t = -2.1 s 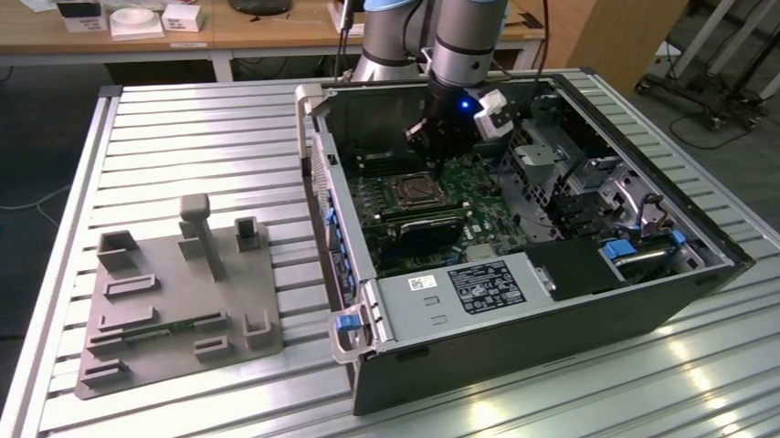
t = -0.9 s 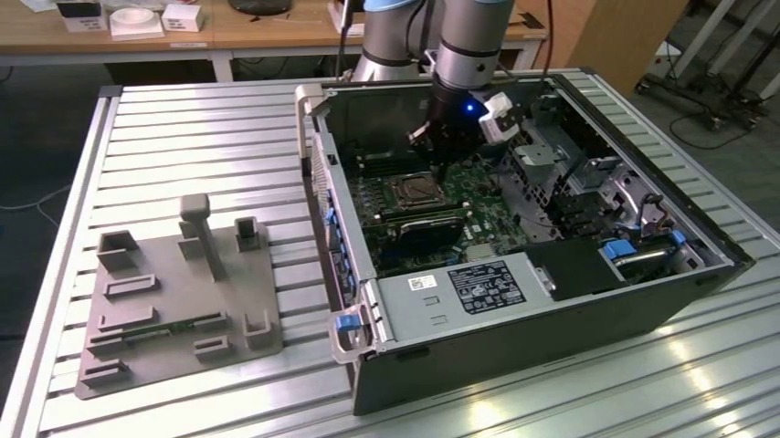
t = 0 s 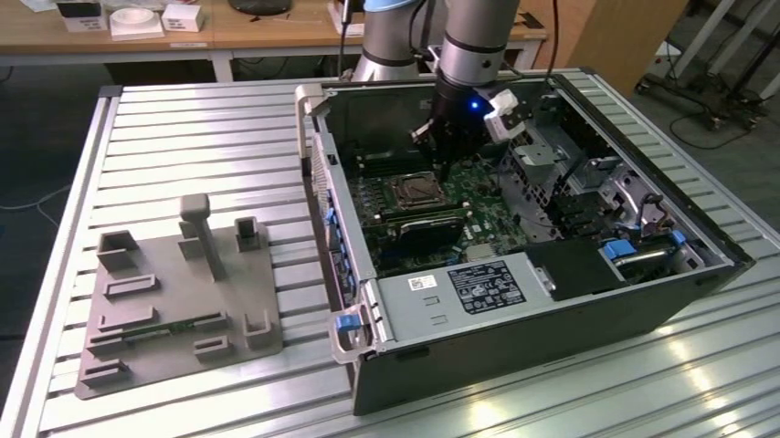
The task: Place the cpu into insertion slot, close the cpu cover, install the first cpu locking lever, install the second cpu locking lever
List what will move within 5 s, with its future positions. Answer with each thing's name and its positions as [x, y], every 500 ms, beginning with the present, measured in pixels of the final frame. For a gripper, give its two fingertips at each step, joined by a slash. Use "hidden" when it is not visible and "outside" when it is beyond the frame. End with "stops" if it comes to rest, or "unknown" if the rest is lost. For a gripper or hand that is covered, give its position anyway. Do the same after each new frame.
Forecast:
metal cpu locking lever: [445, 193] [445, 193] [445, 193] [444, 193] [443, 193] [443, 193] [441, 193] [436, 194] [432, 196] [429, 199] [427, 200]
gripper: [440, 180]/[440, 180] [441, 181]/[441, 181] [442, 184]/[442, 184] [444, 186]/[444, 186] [445, 189]/[445, 189] [442, 191]/[441, 191] [437, 194]/[437, 194] [431, 195]/[431, 195] [425, 197]/[424, 197] [419, 199]/[419, 199] [415, 200]/[415, 200]

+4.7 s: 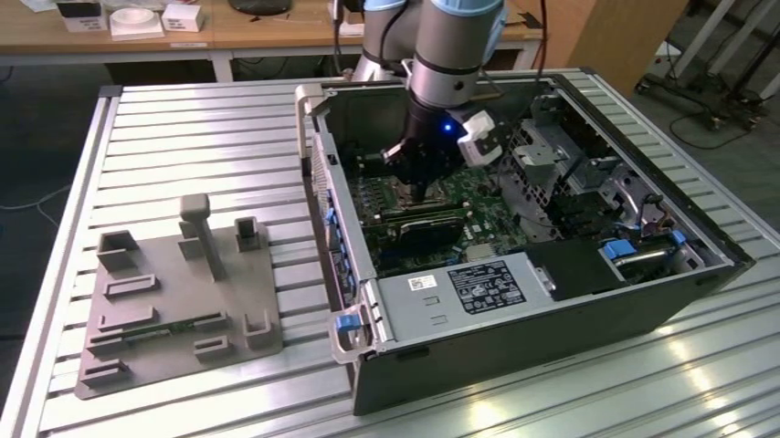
gripper: [418, 199]/[417, 199] [414, 201]/[414, 201] [410, 202]/[410, 202] [408, 203]/[408, 203] stops

